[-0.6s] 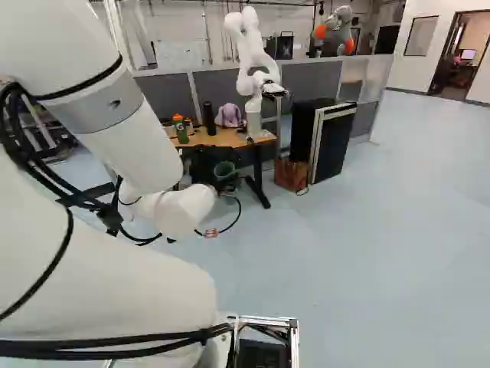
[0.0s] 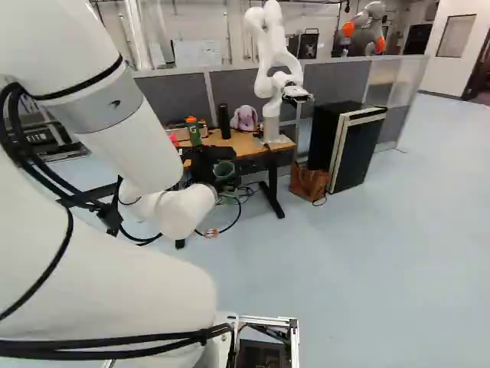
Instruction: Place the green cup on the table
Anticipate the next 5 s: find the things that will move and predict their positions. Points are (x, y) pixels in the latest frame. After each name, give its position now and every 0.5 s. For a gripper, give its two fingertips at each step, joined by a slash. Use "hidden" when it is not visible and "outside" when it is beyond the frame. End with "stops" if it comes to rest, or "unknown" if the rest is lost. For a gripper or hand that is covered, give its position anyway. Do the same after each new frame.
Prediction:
green cup: (224, 175) (225, 174) (225, 173) (227, 163) (229, 148) (228, 141) stops
black robot gripper: (234, 156)/(239, 181) (234, 154)/(239, 180) (234, 153)/(240, 178) (236, 142)/(241, 167) (237, 128)/(242, 154) (237, 120)/(241, 146) stops

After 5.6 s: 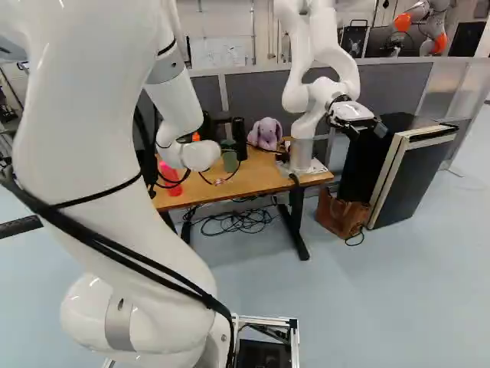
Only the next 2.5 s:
black robot gripper: (230, 118)/(241, 149) (229, 121)/(241, 151) (229, 124)/(242, 153) (231, 130)/(244, 159) (233, 142)/(246, 170) (234, 150)/(248, 178)

